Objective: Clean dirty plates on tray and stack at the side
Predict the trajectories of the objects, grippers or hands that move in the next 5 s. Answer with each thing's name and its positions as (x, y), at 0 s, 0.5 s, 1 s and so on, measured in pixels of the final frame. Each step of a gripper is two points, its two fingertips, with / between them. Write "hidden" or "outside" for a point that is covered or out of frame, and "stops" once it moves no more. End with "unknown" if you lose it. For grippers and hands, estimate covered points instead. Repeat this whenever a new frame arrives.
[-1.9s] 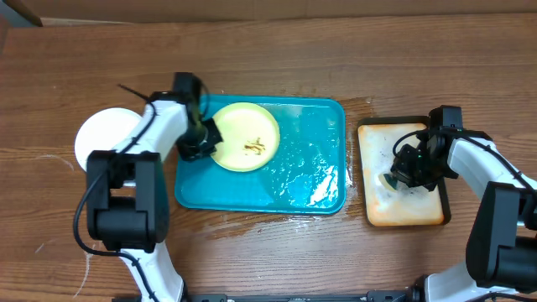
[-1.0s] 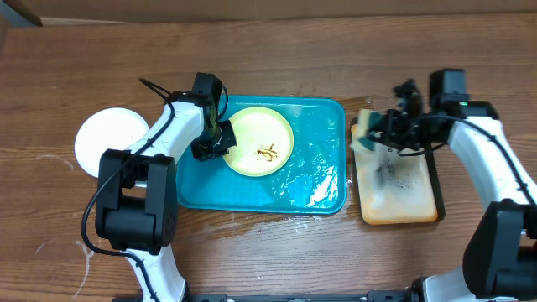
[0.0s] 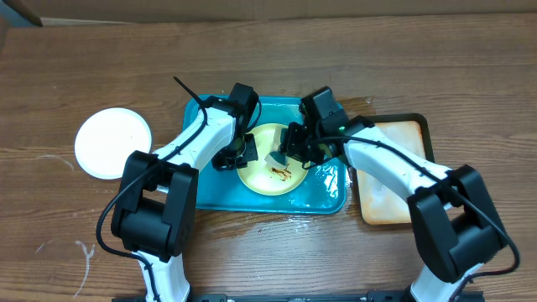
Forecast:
green and yellow sponge: (279, 150) (253, 162) (284, 170) (301, 154) (285, 155) (269, 156) (253, 157) (251, 161) (286, 162) (314, 149) (344, 137)
robot's right gripper: (283, 149)/(283, 150) (258, 164)/(258, 164) (288, 172)/(288, 172) (309, 157)/(310, 157) (301, 125)/(301, 125) (265, 155)/(265, 155) (259, 158)/(259, 158) (252, 164)/(253, 164) (293, 165)/(293, 165) (315, 157)/(316, 157) (353, 128)/(353, 128)

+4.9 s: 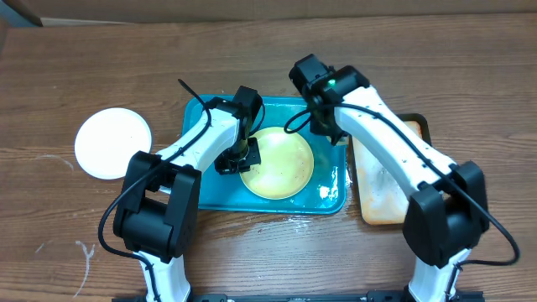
yellow plate: (276, 163) (288, 149) (285, 135) (282, 121) (265, 113) (237, 108) (250, 91) (248, 89) (246, 86) (243, 90) (229, 93)
green and yellow sponge: (333, 136) (388, 142) (380, 150) (372, 159) stops
robot's left gripper: (239, 171)/(239, 171) (252, 155)/(252, 155) (251, 153)/(251, 153) (246, 126)/(246, 126) (224, 112)/(224, 112) (208, 99)/(208, 99) (231, 81)/(231, 81) (230, 76)/(230, 76) (230, 76)/(230, 76) (229, 79)/(229, 79) (189, 100)/(189, 100)
robot's right gripper: (344, 127)/(344, 127) (394, 142)/(395, 142) (371, 169)/(384, 174) (361, 159)/(398, 170) (360, 146)/(398, 156) (378, 143)/(414, 158) (376, 143)/(411, 159) (374, 143)/(409, 160) (388, 109)/(427, 126) (392, 109)/(432, 126) (392, 114)/(432, 131)

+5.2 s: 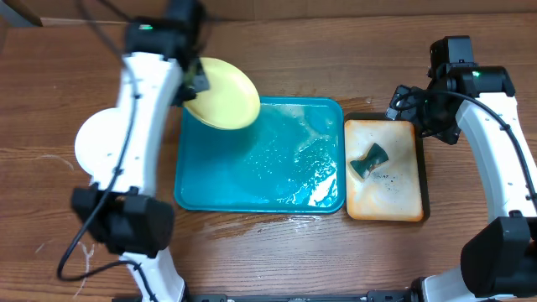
yellow plate: (220, 93) (186, 116) (138, 134) (104, 144) (108, 144) (113, 142) stops
robot's left gripper: (177, 96)/(178, 96) (158, 128)/(158, 128) (102, 158)/(102, 158) (80, 181)/(80, 181) (79, 180)/(90, 159) (112, 160)/(127, 140) (131, 125)/(155, 110) (124, 128)/(155, 112) (111, 135)/(156, 112) (113, 140)/(157, 116) (113, 140)/(157, 117)
robot's right gripper: (392, 115)/(432, 132) (392, 116)/(433, 132) (392, 118)/(433, 134) (392, 121)/(433, 137) (392, 123)/(433, 139) (398, 112)/(442, 126) (439, 68)/(495, 83) (460, 126)/(524, 143) (456, 145)/(520, 163) stops

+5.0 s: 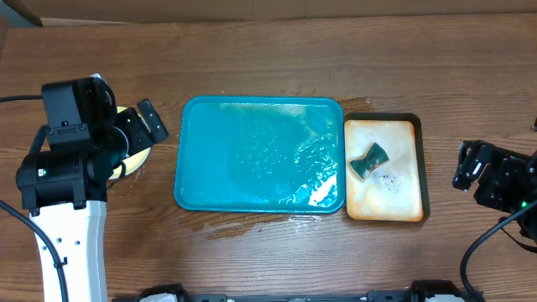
robot's left gripper: (113, 140)/(157, 117) (119, 138)/(162, 116) (136, 132)/(177, 112) (129, 91)/(174, 80) (113, 38)/(167, 42) (71, 90)/(142, 95) (108, 150)/(166, 152) (130, 168)/(183, 171) (141, 180)/(185, 176) (136, 193)/(169, 176) (137, 193)/(171, 176)

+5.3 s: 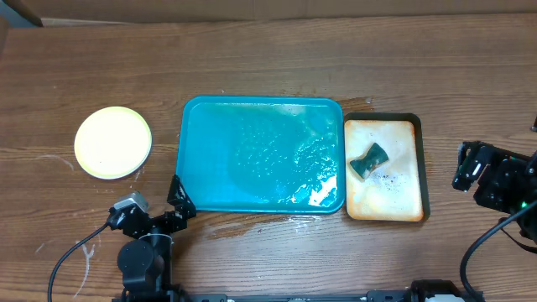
robot's left gripper: (138, 191)/(175, 177) (160, 185)/(200, 180) (162, 185)/(202, 181) (162, 185)/(202, 181) (162, 182)/(206, 184) stops
robot's right gripper: (456, 147)/(520, 164) (456, 147)/(520, 164) (456, 147)/(520, 164) (456, 147)/(520, 164) (456, 147)/(520, 164) (456, 147)/(520, 164) (456, 147)/(520, 164) (456, 147)/(520, 164) (468, 108)/(533, 125) (473, 168)/outside (420, 171)/(468, 169)

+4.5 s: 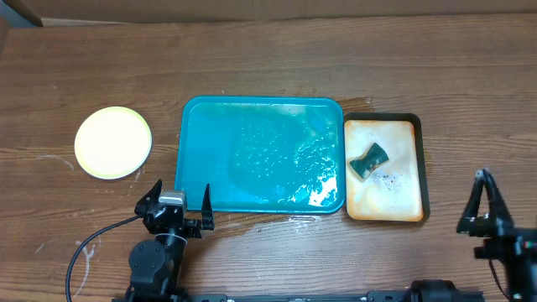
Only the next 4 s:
robot's right gripper: (473, 168)/outside (420, 171)/(468, 169) (397, 173)/(441, 168) (377, 180)/(418, 173) (380, 179)/(421, 172) (375, 182)/(418, 171) stops

